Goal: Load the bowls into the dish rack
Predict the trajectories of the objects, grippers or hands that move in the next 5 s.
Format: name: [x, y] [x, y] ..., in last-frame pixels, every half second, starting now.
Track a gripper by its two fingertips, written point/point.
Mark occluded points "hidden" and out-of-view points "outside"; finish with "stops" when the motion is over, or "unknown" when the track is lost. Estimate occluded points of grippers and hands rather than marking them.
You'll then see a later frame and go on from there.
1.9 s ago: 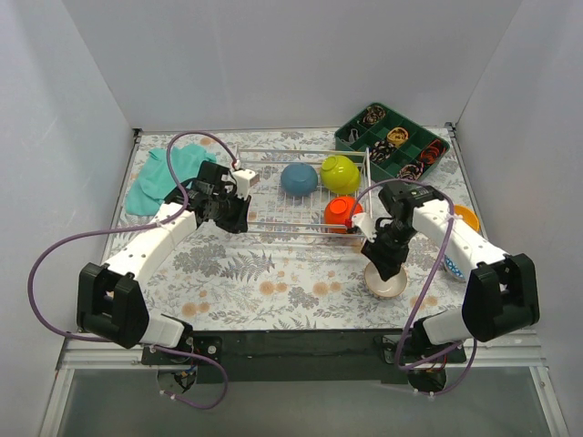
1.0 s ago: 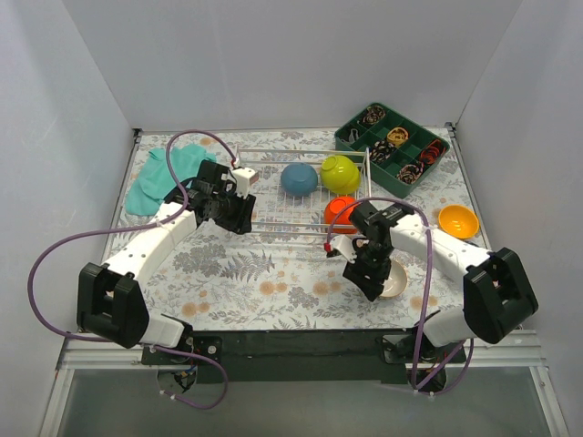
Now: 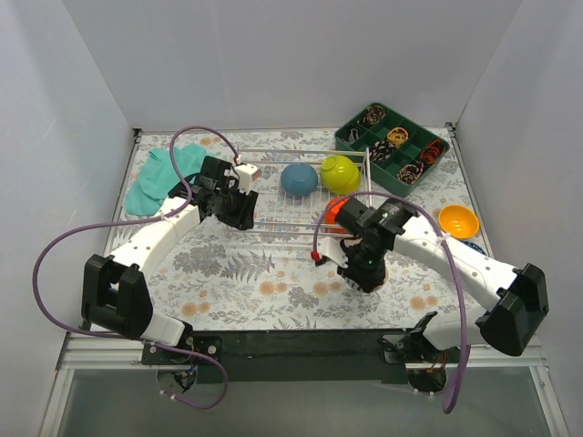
white bowl with dark stripes: [361, 272] [325, 184] [294, 159] [278, 163] [271, 168] [269, 171] [275, 169] [284, 168] [296, 171] [304, 173] [305, 174]
robot's left gripper: [243, 221]/[253, 226] [248, 196]/[249, 196] [241, 175]/[243, 176] [245, 164]/[246, 165] [252, 170]/[253, 171] [256, 180]/[257, 181] [260, 174]/[261, 174] [272, 170]/[274, 171] [281, 167]/[282, 167] [298, 164]/[299, 165] [303, 163]/[304, 164]
robot's right gripper: [366, 290]/[366, 290] [311, 189]/[311, 189] [297, 160]/[297, 160] [278, 162]/[278, 162] [269, 171]/[269, 171] [270, 173]/[270, 173] [274, 172]/[274, 172] [297, 163]/[300, 163] [304, 161]/[307, 161] [309, 157]/[313, 156] [327, 161]/[330, 159]

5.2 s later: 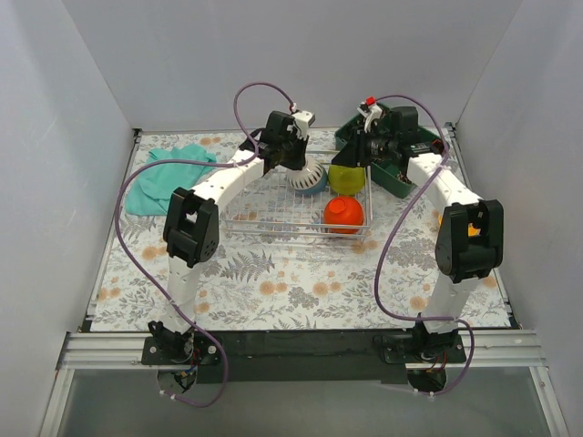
blue and red patterned bowl: hidden hidden [465, 260] [463, 260] [461, 257] [459, 254] [447, 241] [366, 163] [318, 173] [286, 182] [274, 195]
robot's left gripper: [305, 163]/[306, 164] [307, 163]/[308, 163] [252, 116]/[280, 126] [244, 127]/[271, 136] [244, 124]/[271, 134] [243, 133]/[270, 142] [240, 131]/[267, 140] [221, 133]/[247, 139] [237, 141]/[239, 141] [235, 150]/[236, 150] [233, 152]/[235, 153]
robot's right gripper: [332, 161]/[336, 159] [345, 165]/[350, 163] [418, 198]/[432, 193] [438, 244]/[451, 240] [443, 261]/[452, 258] [447, 268]/[447, 268] [442, 233]/[442, 233] [371, 163]/[371, 163] [318, 172]/[318, 172] [287, 177]/[287, 177] [278, 187]/[278, 187]

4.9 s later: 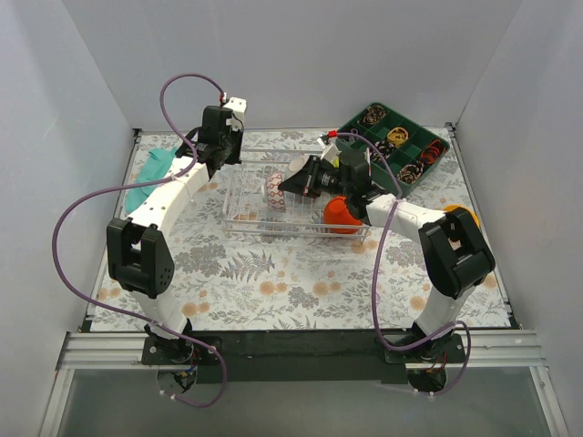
blue and red patterned bowl: [275, 192] [272, 202] [277, 207] [290, 209] [304, 211] stops
yellow-orange bowl: [458, 221] [458, 221] [458, 221] [458, 221] [458, 221] [457, 222] [457, 223] [457, 223] [460, 226] [409, 203] [334, 168]
robot's left gripper: [233, 152]/[235, 153] [233, 152]/[235, 152] [234, 152]/[236, 153] [237, 156]/[239, 156] [240, 158]/[242, 159] [236, 149]/[250, 153] [243, 140]/[259, 145] [242, 145]/[259, 152] [253, 147]/[270, 155] [249, 150]/[267, 158] [245, 159]/[259, 165]
robot's right gripper: [280, 185]/[280, 185] [275, 197]/[275, 197] [283, 200]/[283, 200] [308, 211]/[311, 213] [316, 196]/[322, 198] [428, 189]/[436, 188] [446, 224]/[455, 222] [440, 230]/[448, 228] [443, 230]/[443, 230] [416, 173]/[416, 173] [332, 169]/[332, 169]

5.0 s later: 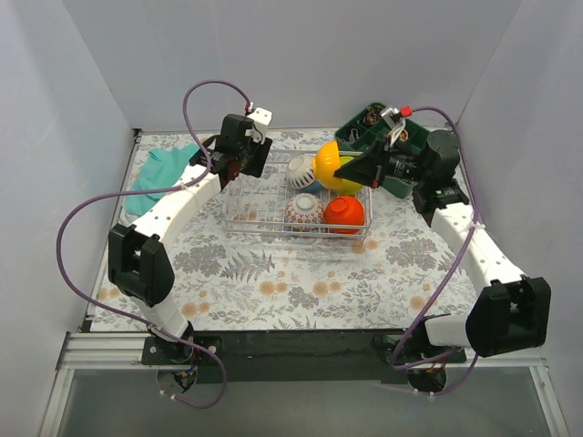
yellow-orange bowl: [329, 166] [294, 184] [286, 186] [281, 195] [281, 198] [283, 201] [290, 203] [302, 206] stops
robot's left gripper: [245, 159]/[260, 165] [242, 161]/[244, 161] [250, 170]/[252, 171] [255, 184]/[257, 184] [262, 195]/[263, 196] [269, 202]/[270, 202] [274, 205]/[275, 205] [285, 199]/[287, 200] [294, 198]/[295, 198] [270, 177]/[287, 185] [206, 135]/[240, 141]
robot's right gripper: [335, 169]/[335, 169] [301, 186]/[301, 186] [292, 185]/[292, 185] [288, 193]/[288, 193] [288, 195]/[288, 195] [288, 198]/[288, 198] [293, 197]/[295, 197] [310, 191]/[314, 190] [335, 183]/[340, 182] [358, 179]/[378, 172] [404, 191]/[436, 189]

